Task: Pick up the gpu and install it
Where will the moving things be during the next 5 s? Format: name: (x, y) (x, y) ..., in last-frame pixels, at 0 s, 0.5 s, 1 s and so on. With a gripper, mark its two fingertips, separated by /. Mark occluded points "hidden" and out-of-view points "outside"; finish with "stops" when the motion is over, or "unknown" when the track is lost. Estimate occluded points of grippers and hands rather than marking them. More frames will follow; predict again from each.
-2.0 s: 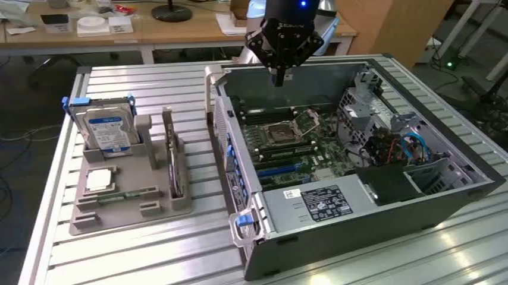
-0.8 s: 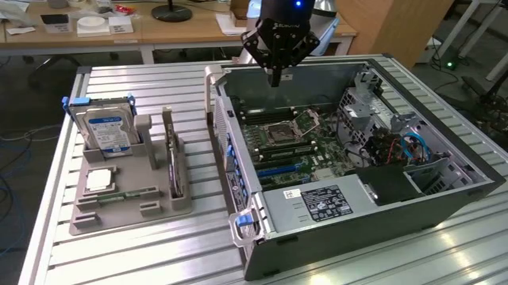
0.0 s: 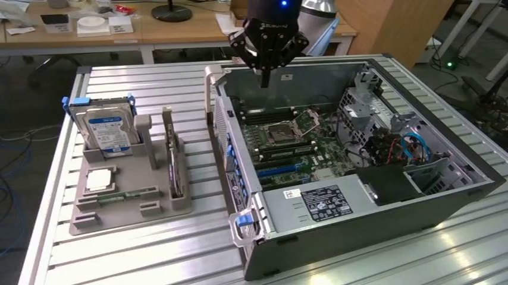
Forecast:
gripper: (261, 85)/(261, 85) (255, 85)/(254, 85) (249, 85)/(249, 85) (244, 86)/(244, 86) (239, 86)/(238, 86) (234, 87)/(234, 87) (229, 87)/(228, 87) (224, 88)/(223, 88) (217, 88)/(217, 88) (211, 89)/(211, 89) (206, 89)/(205, 89)

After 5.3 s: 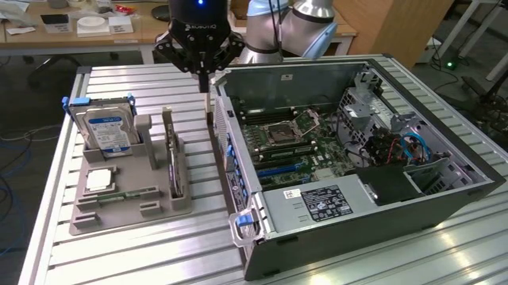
gripper: (203, 89)/(202, 89) (199, 90)/(198, 90) (194, 90)/(194, 90) (189, 91)/(189, 91) (184, 91)/(184, 91) (178, 91)/(178, 91) (173, 92)/(172, 92) (167, 92)/(167, 92) (162, 93)/(161, 93) stops

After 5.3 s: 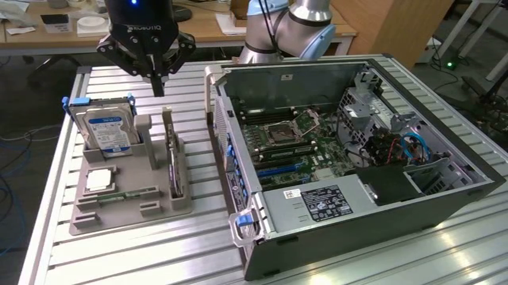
gripper: (159, 93)/(159, 93) (159, 93)/(158, 93) (165, 93)/(153, 94) (171, 92)/(147, 93) (178, 90)/(138, 92) (177, 94)/(138, 97) (178, 99)/(140, 103) (180, 104)/(142, 108) (181, 108)/(144, 112) (181, 112)/(145, 116) (182, 116)/(146, 120)

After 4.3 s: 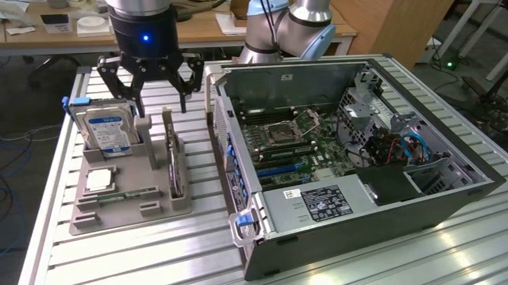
gripper: (181, 111)/(144, 114) (182, 115)/(145, 119) (182, 119)/(146, 122) (183, 122)/(147, 126) (183, 126)/(148, 130) (184, 129)/(149, 133) (184, 133)/(150, 137) (184, 136)/(150, 140) (185, 140)/(151, 144) (185, 145)/(152, 149) (186, 148)/(153, 153)

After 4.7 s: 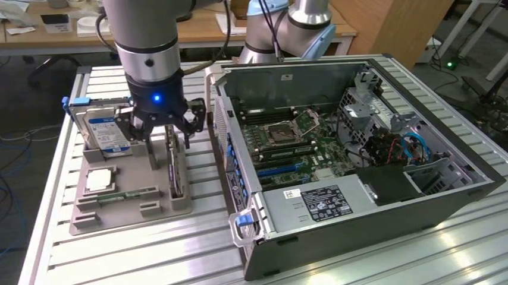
gripper: (185, 146)/(152, 151) (186, 149)/(153, 154) (186, 152)/(154, 157) (186, 155)/(155, 160) (187, 158)/(155, 163) (187, 161)/(156, 166) (187, 164)/(157, 168) (187, 164)/(157, 168) (187, 164)/(157, 168) (183, 165)/(162, 169) (181, 166)/(164, 169)

